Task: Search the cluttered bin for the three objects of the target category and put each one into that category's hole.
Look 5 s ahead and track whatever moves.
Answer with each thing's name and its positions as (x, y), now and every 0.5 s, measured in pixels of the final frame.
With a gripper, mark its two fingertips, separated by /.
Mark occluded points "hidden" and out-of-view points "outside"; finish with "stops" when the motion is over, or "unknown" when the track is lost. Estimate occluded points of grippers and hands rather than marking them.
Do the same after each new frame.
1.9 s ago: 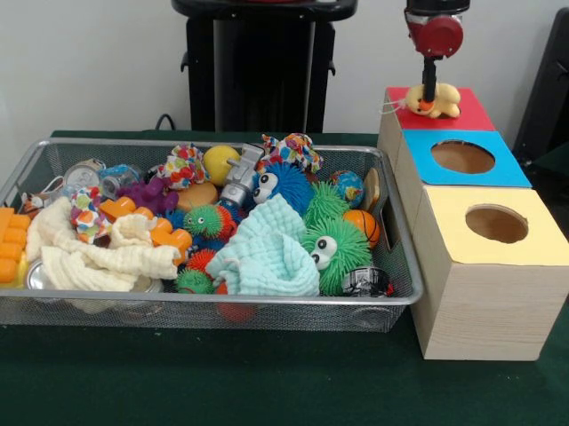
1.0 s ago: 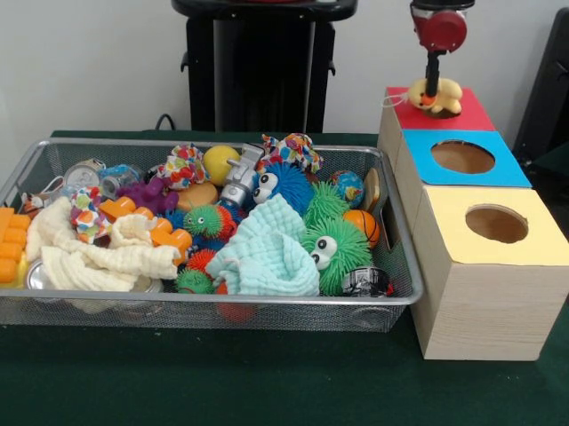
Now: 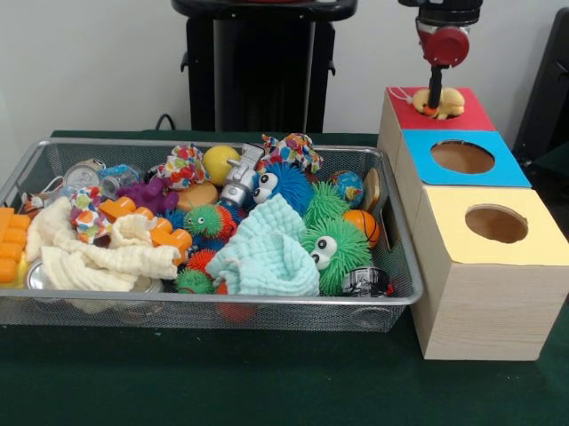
gripper: (433, 104)/(433, 105) (432, 102)/(433, 107) (429, 98)/(431, 108) (428, 93)/(430, 103) (429, 96)/(429, 96) (434, 92)/(434, 92) (433, 94)/(433, 94) (423, 120)/(424, 123) (427, 118)/(427, 125) (424, 93)/(424, 102) (421, 79)/(421, 90)

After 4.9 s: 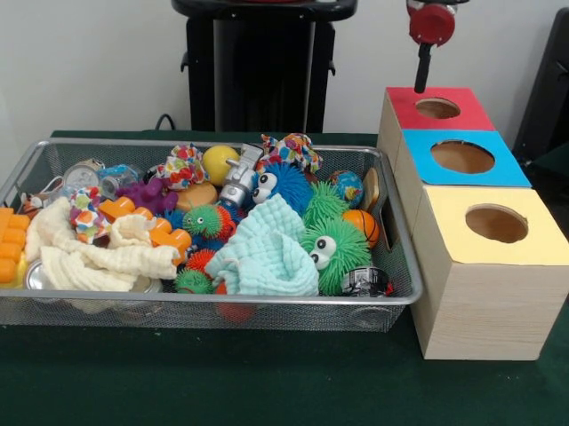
gripper: (421, 80)/(420, 90) (418, 80)/(417, 90) (376, 81)/(369, 91) (315, 74)/(298, 86) (259, 81)/(241, 96) (192, 105)/(177, 122) (119, 118)/(104, 137) (71, 147)/(56, 167) (59, 178)/(45, 200) (34, 199)/(19, 221) (17, 201)/(1, 223)

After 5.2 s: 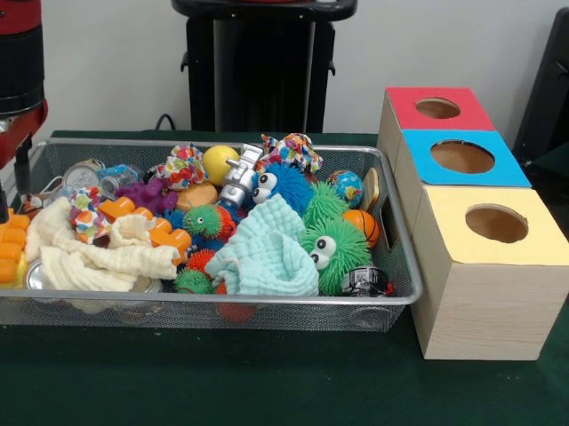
orange building block: (9, 244) (9, 244) (9, 244) (9, 244) (9, 244) (9, 244) (8, 243) (8, 233) (9, 229) stops
gripper: (20, 199)/(5, 222) (39, 193)/(27, 215) (36, 186)/(25, 207) (31, 182)/(21, 203) (38, 183)/(30, 204) (45, 200)/(37, 221) (41, 206)/(33, 225) (38, 197)/(30, 216) (42, 194)/(34, 213) (47, 190)/(40, 209) (57, 179)/(50, 197)

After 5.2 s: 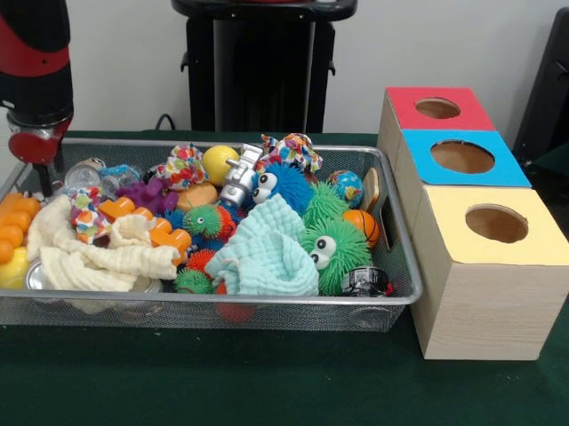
orange building block: (12, 225) (12, 225) (12, 225) (11, 227) (9, 236) (11, 243) stops
gripper: (58, 176)/(51, 195) (64, 179)/(58, 197) (64, 179)/(58, 198) (59, 186)/(52, 204) (46, 201)/(39, 219) (44, 210)/(38, 228) stops

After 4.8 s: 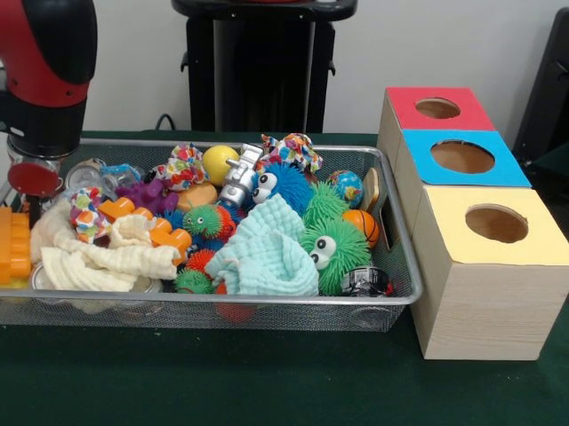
gripper: (41, 207)/(35, 227) (40, 207)/(35, 227) (39, 206)/(34, 227) (38, 206)/(34, 227) (9, 212)/(9, 212) stops

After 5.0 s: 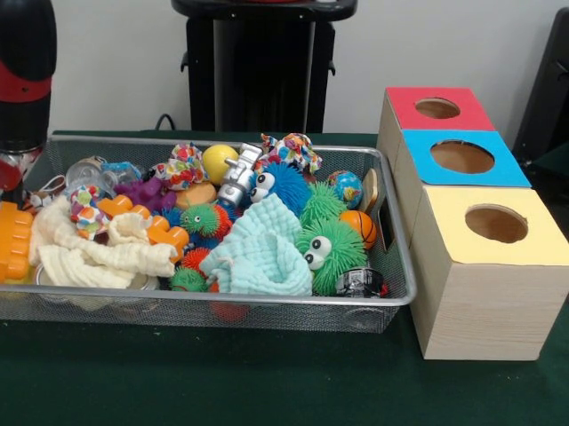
gripper: (13, 211)/(11, 214) (14, 211)/(11, 214) (15, 209)/(13, 213) (35, 190)/(31, 195) (72, 163)/(65, 177) (68, 157)/(60, 174) (68, 157)/(60, 174) (69, 158)/(60, 175) (70, 159)/(61, 176) (67, 163)/(58, 180) (52, 170)/(42, 187)

